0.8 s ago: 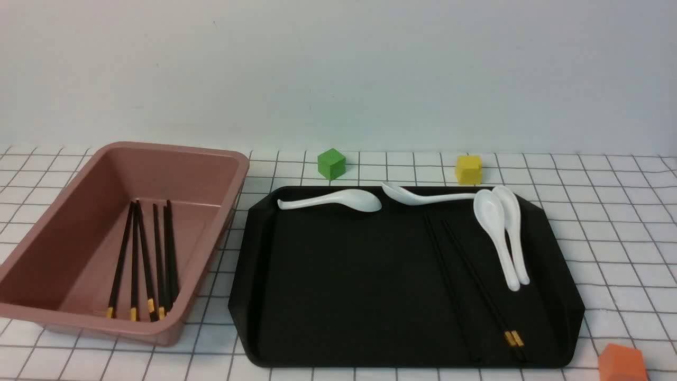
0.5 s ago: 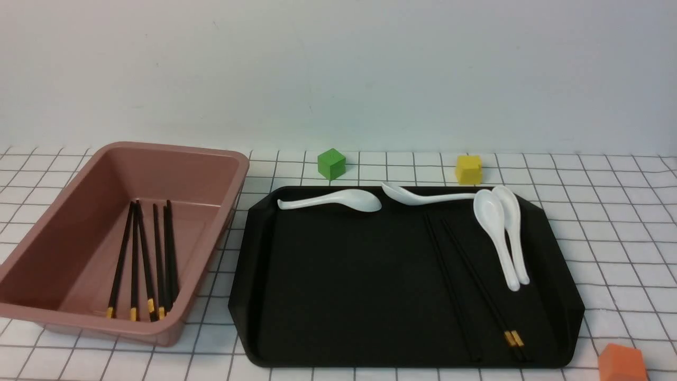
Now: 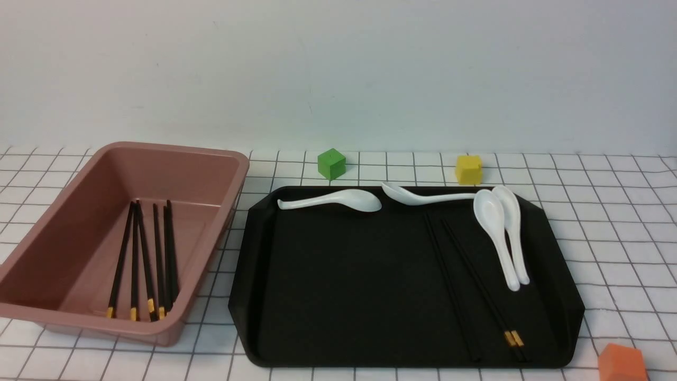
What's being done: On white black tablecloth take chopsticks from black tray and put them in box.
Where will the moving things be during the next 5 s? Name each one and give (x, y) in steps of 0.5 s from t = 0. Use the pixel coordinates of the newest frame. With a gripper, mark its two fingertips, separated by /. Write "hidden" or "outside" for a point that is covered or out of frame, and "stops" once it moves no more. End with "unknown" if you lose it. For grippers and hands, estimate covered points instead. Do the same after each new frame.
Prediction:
pair of black chopsticks: (452, 288) (452, 288) (452, 288) (452, 288) (452, 288) (452, 288) (452, 288) (454, 278) (408, 240) (194, 158) (156, 222)
robot's right gripper: outside outside outside outside (599, 370)/(601, 370) (479, 337)/(480, 337) (454, 325)/(475, 321) (463, 332)/(474, 330) (438, 275)/(448, 275) (178, 212)/(189, 212) (141, 233)/(161, 230)

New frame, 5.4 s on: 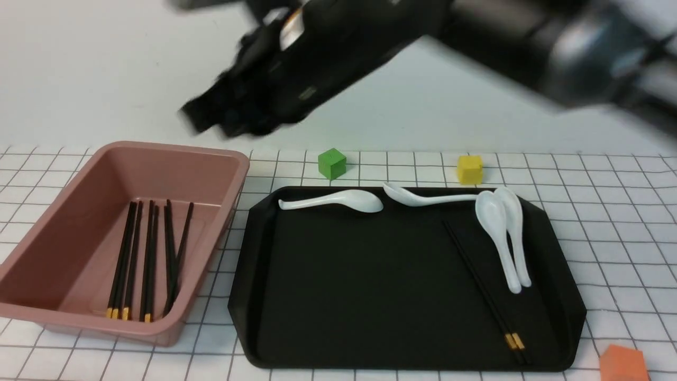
robot's right gripper: (225, 124)/(235, 120) outside outside outside outside outside outside outside stops

